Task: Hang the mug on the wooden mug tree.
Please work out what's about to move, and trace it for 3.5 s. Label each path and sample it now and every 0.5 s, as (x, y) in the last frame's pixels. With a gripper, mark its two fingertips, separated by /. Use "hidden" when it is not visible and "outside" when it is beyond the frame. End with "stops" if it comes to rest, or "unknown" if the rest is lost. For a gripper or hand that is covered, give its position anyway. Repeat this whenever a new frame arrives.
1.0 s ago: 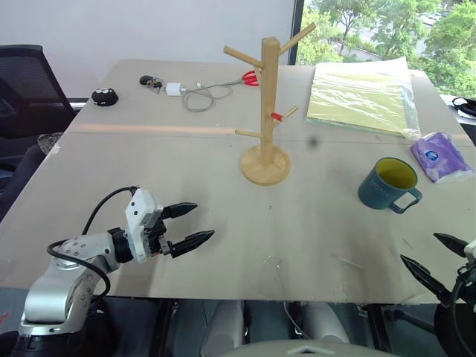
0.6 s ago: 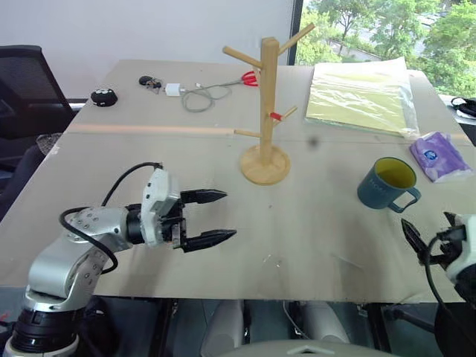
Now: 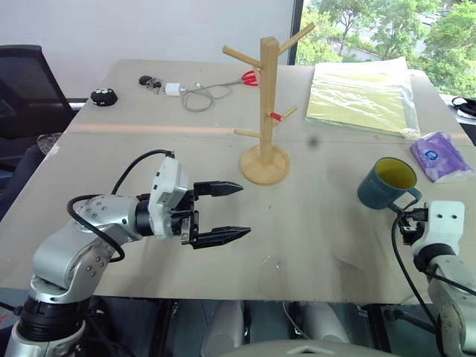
teal mug with yellow interior: (388, 184) (373, 191) (322, 176) (273, 155) (268, 149) (269, 149) (270, 149) (281, 150)
left gripper: (244, 188)/(251, 229) (231, 182)/(243, 219) (202, 177)/(217, 210) (179, 180)/(195, 211) (177, 183)/(194, 212) (176, 185)/(193, 215) (175, 188)/(192, 218) (181, 196)/(199, 223)
right gripper: (388, 205)/(421, 196) (371, 208)/(394, 192) (323, 189)/(338, 169) (277, 169)/(289, 145) (276, 161)/(288, 134) (282, 159)/(296, 130) (288, 156)/(304, 125) (308, 167)/(326, 139)

